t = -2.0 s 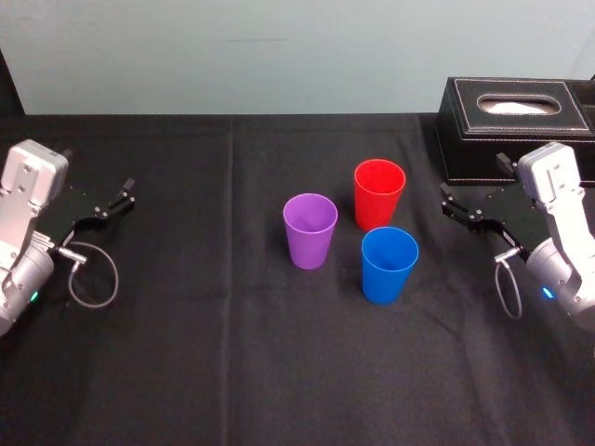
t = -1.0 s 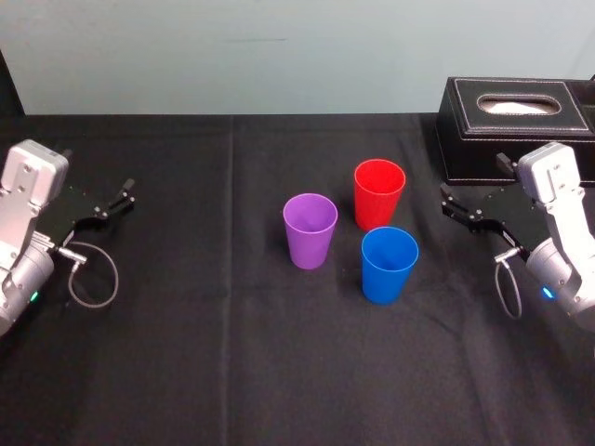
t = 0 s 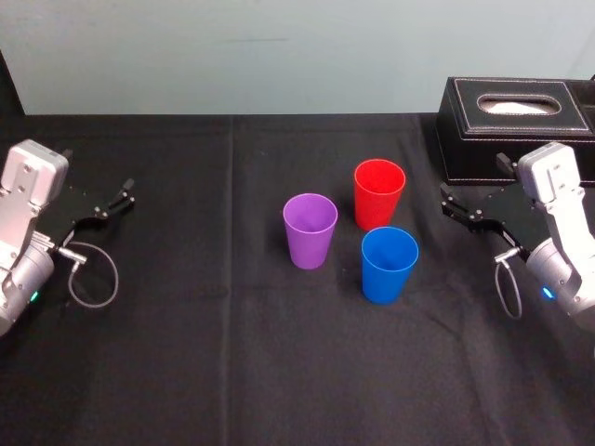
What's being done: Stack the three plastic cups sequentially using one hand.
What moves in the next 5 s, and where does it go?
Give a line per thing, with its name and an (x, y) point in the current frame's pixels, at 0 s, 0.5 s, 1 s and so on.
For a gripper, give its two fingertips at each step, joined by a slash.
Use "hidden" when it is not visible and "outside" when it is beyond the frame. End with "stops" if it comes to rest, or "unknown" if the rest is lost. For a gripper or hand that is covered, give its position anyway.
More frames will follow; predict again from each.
blue plastic cup: (389, 264) (389, 264) (389, 264) (389, 264) (389, 264) (389, 264) (389, 264) (389, 264) (389, 264) (386, 264) (397, 239)
robot's right gripper: (444, 182)/(496, 155) (447, 175)/(500, 150) (461, 201)/(512, 176) (428, 284)/(470, 248) (386, 303)/(425, 266) (373, 283)/(416, 251) (366, 268)/(411, 238) (360, 260)/(406, 231) (353, 261)/(399, 231) (357, 257)/(394, 233) (368, 234)/(402, 212)

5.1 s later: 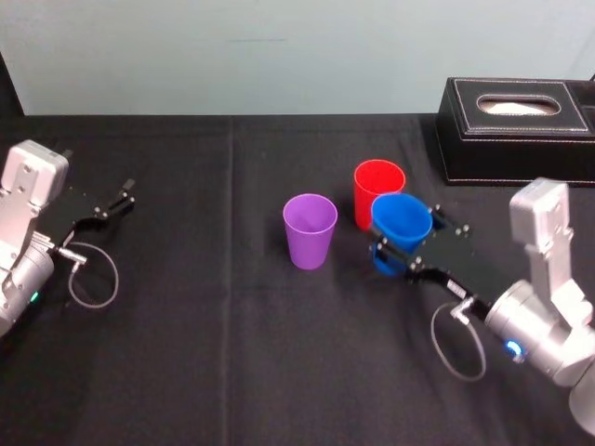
blue plastic cup: (400, 232) (407, 166) (398, 135) (390, 135) (388, 145) (385, 155) (384, 164) (383, 170) (384, 176) (383, 177) (384, 187)
robot's right gripper: (371, 221)/(406, 200) (378, 144)/(414, 124) (370, 117)/(406, 100) (362, 121)/(397, 105) (361, 130)/(395, 114) (361, 140)/(395, 124) (358, 154)/(390, 137) (359, 160)/(391, 144) (360, 166)/(392, 150) (358, 166)/(390, 150) (354, 167)/(394, 148)

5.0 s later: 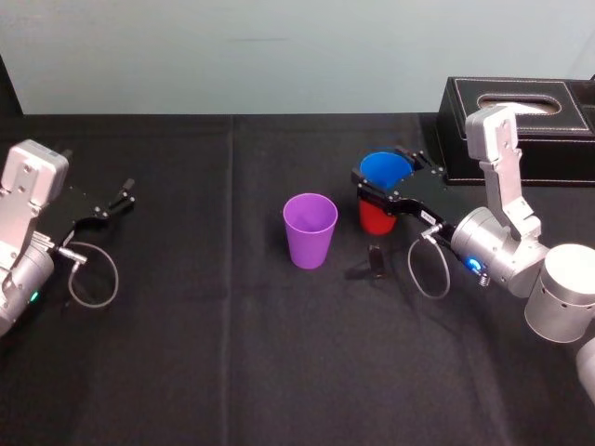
robot's right gripper: (354, 167)/(394, 148) (353, 169)/(397, 148) (361, 155)/(408, 131) (355, 189)/(401, 159) (331, 249)/(374, 215) (307, 257)/(351, 224) (293, 238)/(337, 208) (281, 225)/(326, 197) (278, 219)/(323, 191) stops

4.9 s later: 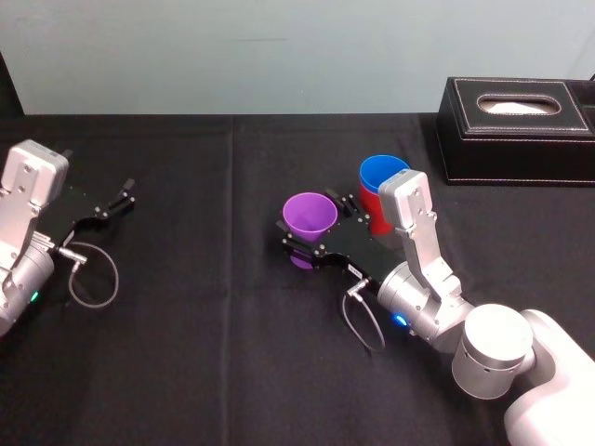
purple plastic cup: (310, 230) (311, 228) (311, 228) (311, 218) (312, 170) (366, 127) (400, 125) (398, 135) (396, 137) (392, 137) (389, 143)
robot's right gripper: (278, 219)/(324, 192) (280, 217)/(321, 193) (283, 215)/(317, 194) (282, 206)/(316, 185) (280, 154)/(317, 132) (335, 110)/(373, 89) (368, 108)/(407, 90) (368, 119)/(406, 102) (364, 119)/(402, 103) (362, 117)/(400, 102) (359, 123)/(396, 108)

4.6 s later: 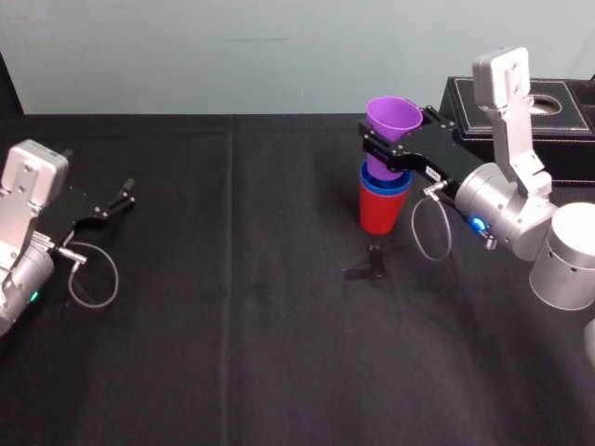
purple plastic cup: (391, 137) (388, 144) (386, 153) (385, 164) (385, 169) (385, 174) (384, 182) stops
robot's right gripper: (362, 119)/(400, 103) (359, 124)/(396, 108) (358, 137)/(394, 122) (359, 151)/(394, 135) (358, 154)/(393, 138) (355, 155)/(397, 136) (352, 156)/(399, 135) (352, 151)/(402, 127) (366, 188)/(421, 171) (394, 207)/(451, 197) (396, 211)/(452, 204)

